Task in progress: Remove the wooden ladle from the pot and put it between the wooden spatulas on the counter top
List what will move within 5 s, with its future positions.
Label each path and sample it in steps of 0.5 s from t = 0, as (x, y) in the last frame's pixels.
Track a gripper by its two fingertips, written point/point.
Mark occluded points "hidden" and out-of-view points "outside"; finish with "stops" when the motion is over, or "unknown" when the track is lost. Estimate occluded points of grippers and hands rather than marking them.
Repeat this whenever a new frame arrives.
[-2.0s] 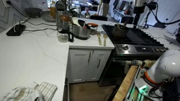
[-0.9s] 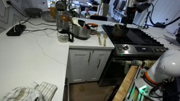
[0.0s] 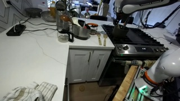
wooden ladle: (120, 29) (120, 29) (120, 29) (120, 29) (120, 29) (120, 29) (120, 29) (120, 28) (120, 26) (122, 24) (121, 21)
gripper: (124, 21)/(117, 26) (123, 20)/(117, 26) (121, 21)/(115, 26) (118, 24)/(115, 27) (119, 23)/(116, 26) (119, 23)/(117, 26) (120, 23)/(118, 25) (120, 22)/(118, 24) (120, 22)/(119, 23) (122, 19)/(121, 20) (121, 15)/(121, 16)

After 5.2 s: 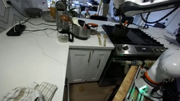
wooden ladle: (120, 20) (117, 17) hidden hidden hidden hidden hidden hidden hidden (102, 36) (102, 37)
gripper: (120, 14)/(120, 15) (117, 11)/(117, 12) (113, 13)/(113, 14) (113, 14)/(112, 15) (108, 19)/(108, 20) (104, 25)/(104, 26) (104, 26)/(104, 27) (104, 29)/(104, 30) (103, 34)/(103, 35) (102, 37)/(102, 38) (101, 38)/(101, 40)

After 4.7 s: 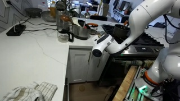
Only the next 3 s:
gripper: (101, 38)/(101, 39) (101, 37)/(101, 41) (101, 34)/(99, 41) (100, 31)/(97, 39) (99, 28)/(95, 36) (105, 24)/(98, 31) (112, 26)/(104, 29)

